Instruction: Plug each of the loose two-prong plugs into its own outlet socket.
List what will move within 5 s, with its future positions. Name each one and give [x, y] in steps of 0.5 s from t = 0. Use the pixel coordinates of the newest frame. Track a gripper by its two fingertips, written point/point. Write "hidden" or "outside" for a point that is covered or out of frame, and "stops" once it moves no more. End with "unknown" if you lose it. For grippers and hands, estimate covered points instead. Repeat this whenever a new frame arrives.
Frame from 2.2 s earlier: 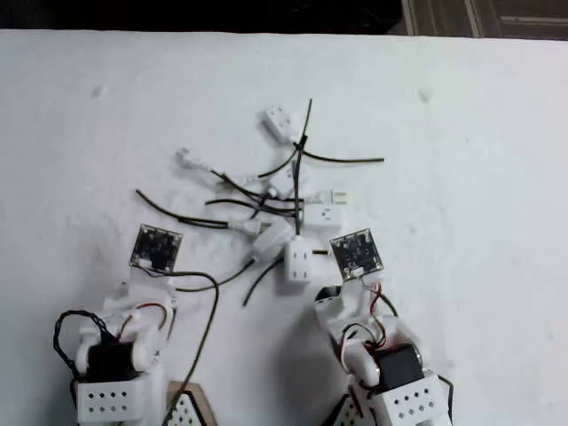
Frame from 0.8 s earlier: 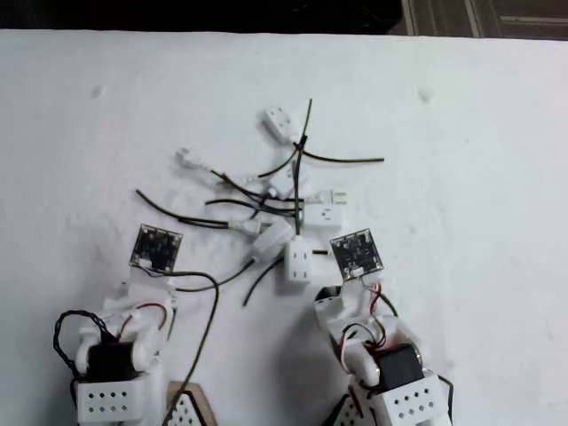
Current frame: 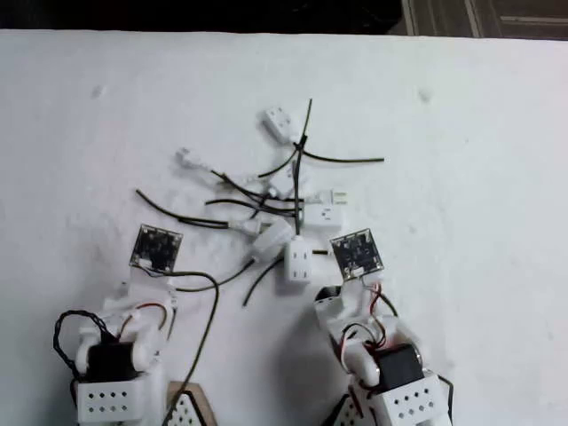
white two-prong plug with black cord: [334, 255] [334, 255] [334, 255] [334, 255] [334, 255] [334, 255] [334, 257] [336, 254] [346, 227] [350, 209] [344, 217]
white outlet socket with black cord: [298, 250] [298, 250] [298, 250] [298, 250] [298, 250] [298, 250] [298, 250] [297, 251] [289, 253] [285, 255] [285, 255]
left gripper: [153, 249]/[159, 251] [140, 237]/[147, 238] [135, 231]/[141, 233] [139, 236]/[146, 238] [141, 238]/[148, 240] stops
right gripper: [337, 265]/[343, 263] [351, 263]/[358, 260] [356, 254]/[366, 250] [346, 235]/[363, 227] [340, 239]/[359, 226] [335, 256]/[354, 241] [338, 262]/[351, 248] [343, 260]/[352, 247] [351, 240]/[362, 228] [355, 228]/[366, 217] [349, 238]/[361, 227]

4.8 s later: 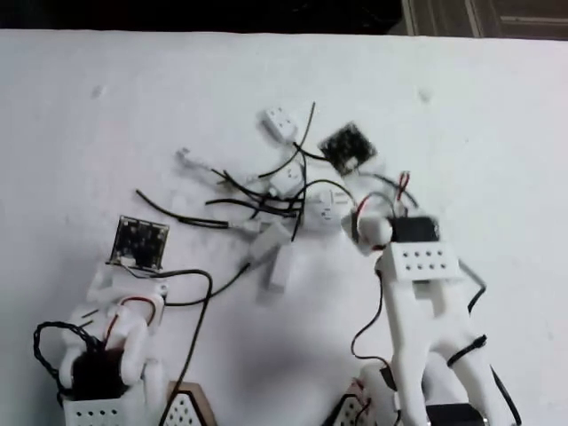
white two-prong plug with black cord: [347, 206] [340, 233] [338, 248] [338, 257] [340, 259] [342, 264] [346, 275] [332, 239] [282, 242] [246, 242] [252, 271]
left gripper: [142, 240]/[148, 241] [142, 240]/[148, 241] [143, 240]/[149, 241] [143, 240]/[149, 241] [143, 240]/[149, 241] [143, 239]/[149, 241] [142, 237]/[148, 239] [115, 209]/[121, 210] [132, 194]/[171, 198] [190, 218]/[237, 234] [215, 226]/[255, 262]
right gripper: [351, 228]/[363, 217] [345, 253]/[357, 242] [343, 266]/[355, 256] [342, 274]/[354, 264] [343, 276]/[355, 266] [346, 281]/[358, 271] [351, 291]/[362, 280] [342, 255]/[352, 243] [299, 260]/[309, 246] [263, 261]/[273, 246] [264, 281]/[271, 266]

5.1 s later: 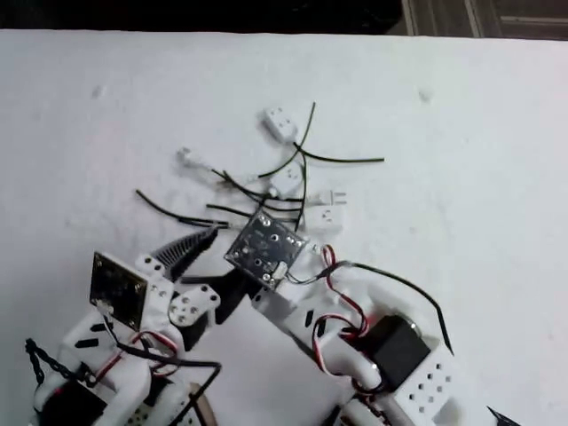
white two-prong plug with black cord: [255, 278] [297, 235] [333, 220] [346, 219] [351, 219] [361, 219] [365, 218] [383, 214] [409, 212] [414, 212] [414, 212]
white outlet socket with black cord: [285, 255] [285, 255] [285, 255] [286, 253] [288, 251] [290, 250] [290, 250] [293, 249] [305, 241] [300, 241] [293, 243]
white outlet socket with black cord: [315, 218] [315, 218] [315, 218] [315, 218] [315, 218] [315, 218] [315, 218] [316, 218] [323, 218] [326, 217] [328, 217]
left gripper: [218, 226]/[257, 266] [169, 214]/[214, 225] [208, 223]/[245, 244] [255, 224]/[286, 251] [273, 233]/[299, 259] [283, 242]/[306, 267] [274, 243]/[296, 264] [276, 243]/[295, 263] [277, 238]/[295, 261] [272, 234]/[291, 261] [261, 228]/[284, 256]
right gripper: [265, 287]/[272, 271] [304, 248]/[313, 233] [338, 234]/[349, 221] [351, 233]/[362, 220] [357, 233]/[367, 220] [366, 233]/[377, 219] [371, 233]/[381, 219] [388, 229]/[400, 216] [414, 227]/[426, 215] [419, 227]/[431, 215] [419, 227]/[431, 215]

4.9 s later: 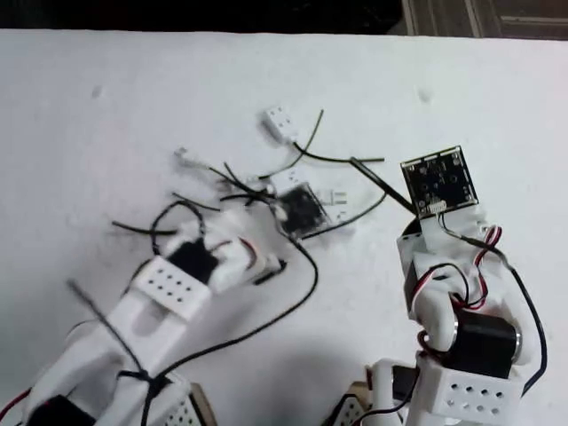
white two-prong plug with black cord: [414, 212] [414, 212] [414, 212] [407, 214] [371, 217] [306, 220] [276, 236] [280, 239] stops
white outlet socket with black cord: [293, 243] [293, 243] [293, 243] [304, 271] stops
white outlet socket with black cord: [257, 240] [258, 239] [258, 239] [270, 247] stops
left gripper: [266, 232]/[288, 262] [238, 211]/[271, 235] [254, 211]/[279, 237] [261, 237]/[284, 260] [216, 223]/[246, 247] [163, 237]/[193, 253] [142, 245]/[172, 256] stops
right gripper: [419, 227]/[431, 215] [419, 227]/[431, 215] [419, 227]/[431, 215] [412, 228]/[425, 216] [376, 232]/[388, 220] [311, 237]/[323, 226] [282, 252]/[293, 240] [285, 256]/[297, 245] stops

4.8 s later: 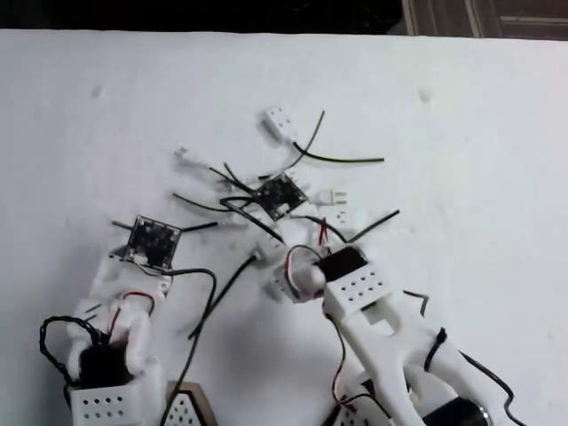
white two-prong plug with black cord: [280, 241] [279, 239] [286, 236] [297, 232] [333, 171] [348, 110] [342, 96] [337, 95] stops
white outlet socket with black cord: [302, 272] [301, 272] [309, 268] [321, 262] [352, 201] [366, 146] [362, 133] [360, 127] stops
left gripper: [143, 245]/[173, 256] [143, 245]/[173, 256] [143, 245]/[173, 256] [144, 245]/[174, 256] [144, 245]/[174, 256] [144, 245]/[174, 256] [144, 245]/[174, 256] [144, 245]/[174, 256] [132, 245]/[162, 254] [112, 245]/[143, 250] [92, 246]/[123, 246]
right gripper: [285, 258]/[296, 248] [283, 257]/[295, 247] [290, 254]/[301, 244] [302, 249]/[314, 238] [336, 188]/[348, 178] [350, 128]/[362, 119] [339, 114]/[357, 102] [329, 114]/[356, 96] [299, 141]/[326, 120] [257, 187]/[276, 164] [215, 233]/[227, 208]

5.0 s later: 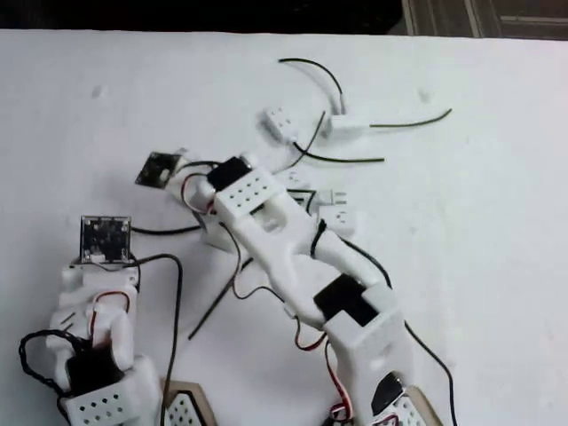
white two-prong plug with black cord: [211, 225] [218, 218] [228, 226] [239, 244] [248, 259] [248, 265] [249, 271] [250, 274] [251, 273] [244, 252] [257, 237]
left gripper: [92, 246]/[123, 246] [92, 246]/[123, 246] [92, 246]/[123, 246] [92, 246]/[123, 246] [92, 246]/[123, 246] [92, 246]/[123, 246] [92, 246]/[123, 246] [92, 246]/[123, 246] [92, 246]/[123, 246] [91, 236]/[122, 236] [79, 221]/[109, 217]
right gripper: [215, 233]/[227, 208] [220, 229]/[234, 206] [230, 238]/[243, 217] [244, 256]/[254, 235] [255, 271]/[264, 252] [256, 276]/[264, 259] [258, 281]/[264, 266] [259, 284]/[265, 269] [260, 283]/[266, 268] [253, 266]/[261, 253] [261, 255]/[273, 243]

